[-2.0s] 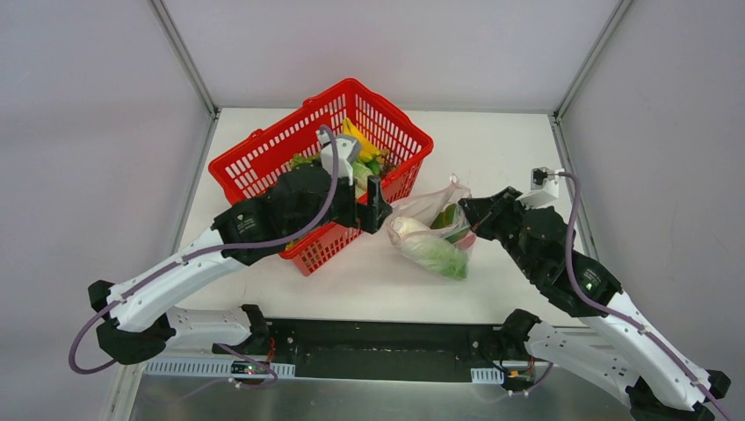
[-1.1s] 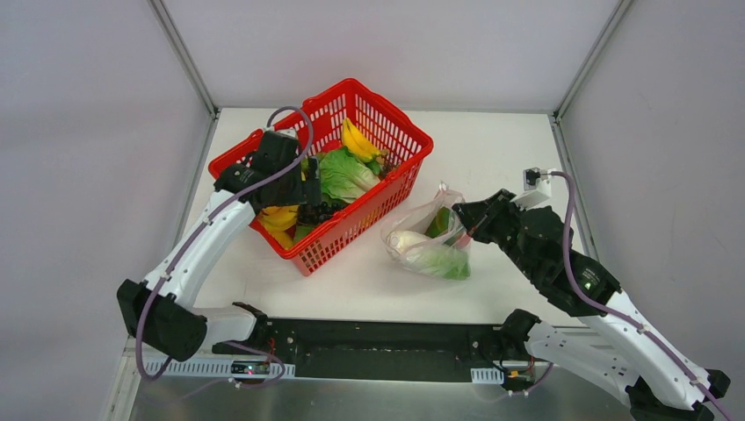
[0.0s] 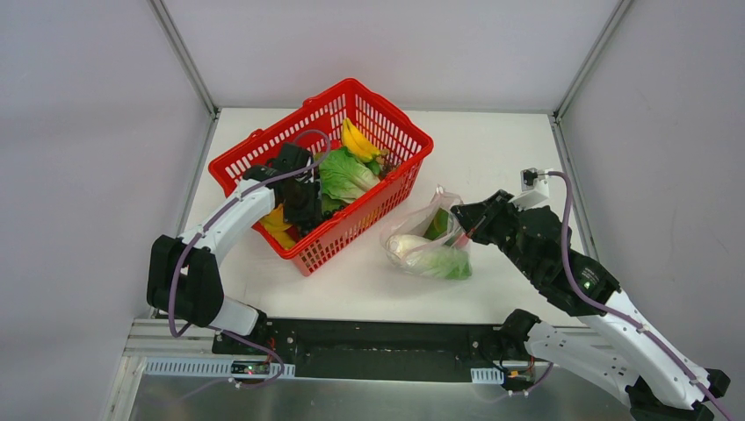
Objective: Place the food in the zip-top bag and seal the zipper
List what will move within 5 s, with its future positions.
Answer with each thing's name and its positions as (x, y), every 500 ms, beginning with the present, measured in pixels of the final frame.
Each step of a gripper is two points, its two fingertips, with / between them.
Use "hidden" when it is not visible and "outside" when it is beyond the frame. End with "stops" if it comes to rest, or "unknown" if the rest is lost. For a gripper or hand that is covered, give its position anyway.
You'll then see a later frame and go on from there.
clear zip-top bag: (428, 236) (428, 237) (430, 238) (431, 238) (426, 247) (426, 250) (429, 252) (432, 252) (435, 250) (434, 240) (431, 234)
black grape bunch: (319, 216) (319, 215) (310, 213) (302, 200) (306, 190) (342, 206) (383, 239) (404, 244) (417, 239) (413, 230) (411, 224)
robot's left gripper: (309, 223)/(322, 222) (314, 222)/(315, 222) (304, 212)/(305, 211) (292, 203)/(293, 203) (293, 193)/(294, 193) (344, 210)/(345, 210) (374, 242)/(375, 242) (399, 241)/(400, 241) (417, 233)/(418, 233) (414, 224)/(415, 224) (412, 210)/(413, 210)
robot's right gripper: (453, 207)/(453, 207) (453, 207)/(453, 207) (454, 207)/(454, 207) (453, 208)/(453, 208) (442, 213)/(442, 213) (438, 215)/(438, 215) (436, 215)/(436, 215) (430, 218)/(430, 218) (421, 219)/(421, 219) (423, 218)/(423, 218) (421, 213)/(421, 213)

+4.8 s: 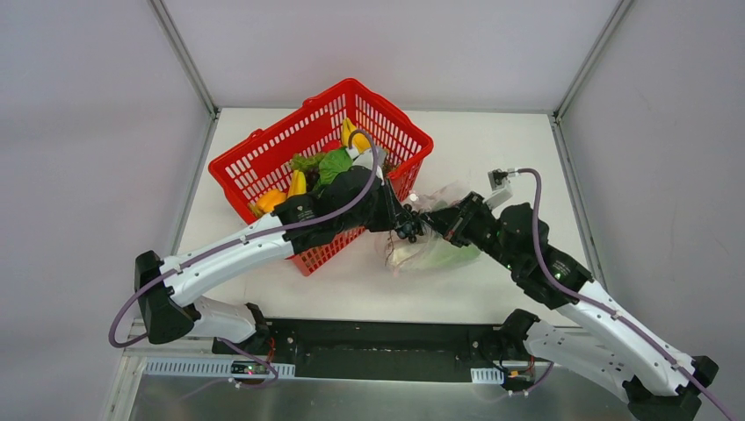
black grape bunch: (410, 224) (413, 222) (417, 223) (422, 228) (426, 232) (426, 231) (427, 227) (433, 221) (445, 221) (452, 219) (441, 218)
robot's left gripper: (407, 216)/(409, 216) (415, 204)/(421, 204) (409, 205)/(430, 207) (385, 210)/(407, 218) (381, 225)/(400, 234) (373, 226)/(396, 239) (391, 246)/(395, 249) (402, 217)/(402, 217) (427, 214)/(427, 214) (422, 212)/(422, 212) (388, 205)/(411, 210)
robot's right gripper: (421, 215)/(421, 215) (426, 204)/(426, 204) (434, 201)/(434, 201) (440, 200)/(440, 200) (442, 201)/(442, 201) (441, 200)/(441, 200) (441, 200)/(441, 200) (451, 203)/(451, 203) (466, 202)/(467, 202) (472, 191)/(472, 191) (460, 188)/(460, 188)

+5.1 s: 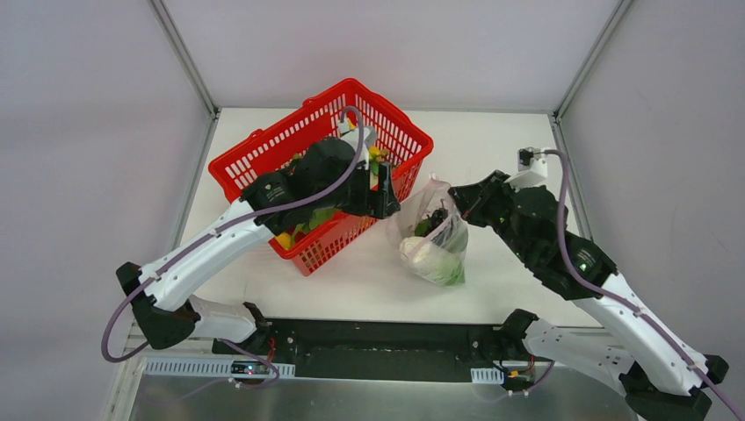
green grape bunch: hidden hidden (307, 163) hidden hidden hidden (327, 183) (326, 183) (326, 184) (314, 173) (314, 170)
red plastic basket: (321, 173) (321, 173) (321, 173) (321, 173) (321, 173) (323, 174) (342, 190) (347, 195) (346, 195) (326, 184) (325, 184)
robot's left gripper: (371, 201)/(399, 206) (308, 186)/(345, 189) (273, 180)/(308, 176) (294, 178)/(318, 175) (321, 171)/(329, 169) (328, 180)/(328, 180) (343, 208)/(343, 208) (315, 196)/(315, 196) (295, 190)/(326, 186) (297, 179)/(324, 174) (310, 172)/(316, 170)

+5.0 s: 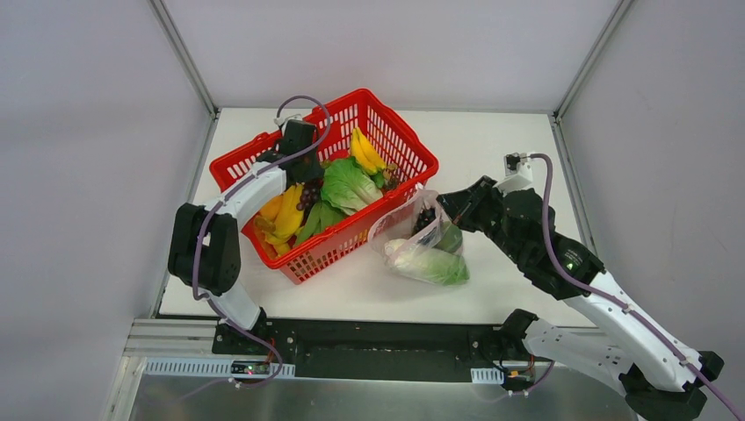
clear zip-top bag: (421, 241) (422, 241) (422, 241) (422, 242) (423, 242) (424, 242) (419, 255) (408, 276) stops
black grape bunch: (424, 220) (424, 221) (424, 222) (425, 223) (424, 223) (424, 223) hidden (390, 263) (383, 272) stops
green grape bunch: (314, 170) (320, 170) (328, 170) (336, 170) (363, 186) (398, 209) (391, 239) (360, 281) (355, 285) (355, 285) hidden
white and green napa cabbage: (427, 262) (428, 262) (428, 264) (429, 265) (430, 265) (430, 265) (428, 274) (424, 289) stops
robot's left gripper: (311, 172)/(315, 170) (304, 159)/(304, 159) (294, 155)/(294, 155) (314, 161)/(314, 161) (349, 185)/(349, 185) (392, 214)/(392, 214) (413, 227)/(413, 227) (416, 232)/(422, 238) (370, 241)/(382, 249) (319, 261)/(333, 267) (298, 257)/(313, 261)
robot's right gripper: (440, 196)/(440, 196) (443, 198)/(443, 199) (443, 199)/(443, 199) (443, 199)/(443, 199) (440, 200)/(440, 200) (439, 200)/(439, 200) (437, 200)/(437, 200) (442, 197)/(442, 197) (421, 233)/(426, 234) (361, 294)/(385, 284) (335, 301)/(362, 285)

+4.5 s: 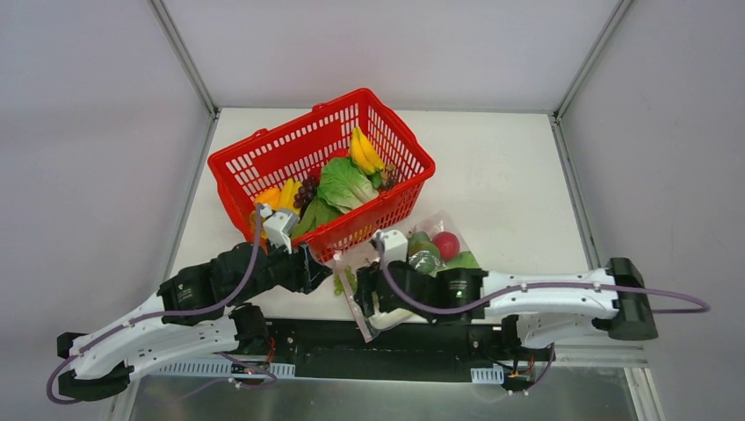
clear zip-top bag: (407, 277) (407, 276) (407, 274) (413, 269) (425, 259) (432, 250) (434, 246) (435, 245) (420, 236) (425, 228) (435, 223)
black grape bunch: (383, 272) (385, 273) (386, 274) (387, 274) hidden (408, 251) (410, 255) (411, 254) (396, 256) (404, 249) (420, 247)
green grape bunch: (355, 285) hidden (357, 285) (357, 286) (369, 275) (393, 254) (400, 251) (393, 250) (407, 235) (411, 228) (420, 231)
white and green napa cabbage: (424, 290) (424, 288) (423, 286) (427, 282) (438, 272) (444, 267) (448, 264) (447, 263) (431, 252) (437, 243) (450, 233)
robot's left gripper: (316, 261)/(330, 267) (295, 256)/(310, 260) (292, 255)/(307, 259) (291, 255)/(306, 259) (309, 255)/(325, 263) (348, 245)/(370, 257) (380, 246)/(384, 247) (390, 233)/(391, 233) (415, 211)/(416, 211) (412, 206)/(426, 215) (420, 220)/(423, 223)
robot's right gripper: (356, 297)/(381, 285) (336, 301)/(362, 284) (347, 296)/(365, 285) (360, 282)/(360, 282) (395, 249)/(395, 249) (431, 217)/(431, 217) (435, 215)/(435, 215) (432, 212)/(432, 212) (427, 195)/(427, 195) (435, 183)/(435, 183) (437, 176)/(437, 176)

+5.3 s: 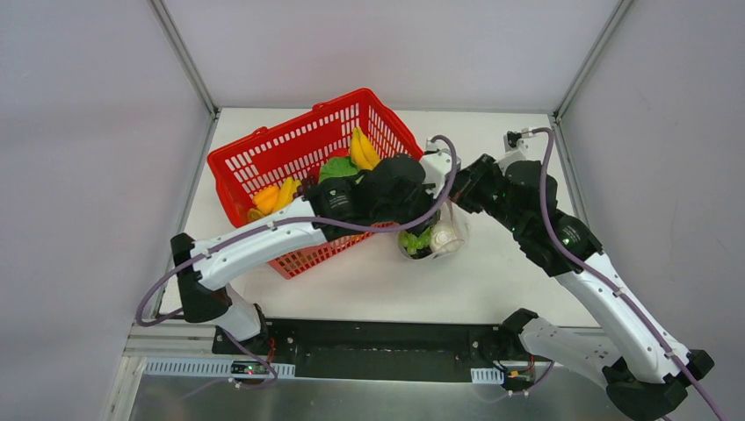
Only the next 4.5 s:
clear zip-top bag: (435, 224) (436, 224) (436, 225) (434, 226) (431, 224) (422, 230) (426, 242) stops
white and green napa cabbage: (446, 236) (449, 235) (451, 236) (447, 239) (443, 244) (431, 258) (432, 267) stops
robot's left gripper: (434, 217)/(437, 220) (406, 200)/(429, 221) (371, 226)/(395, 236) (390, 234)/(403, 238) (405, 238)/(405, 238) (401, 188)/(401, 188) (431, 210)/(431, 210) (384, 205)/(402, 212) (328, 172)/(366, 183) (282, 172)/(318, 171)
robot's right gripper: (436, 179)/(436, 179) (441, 181)/(441, 181) (440, 183)/(440, 183) (440, 184)/(440, 184) (438, 188)/(438, 188) (461, 194)/(461, 194) (446, 216)/(446, 216) (444, 205)/(444, 205) stops

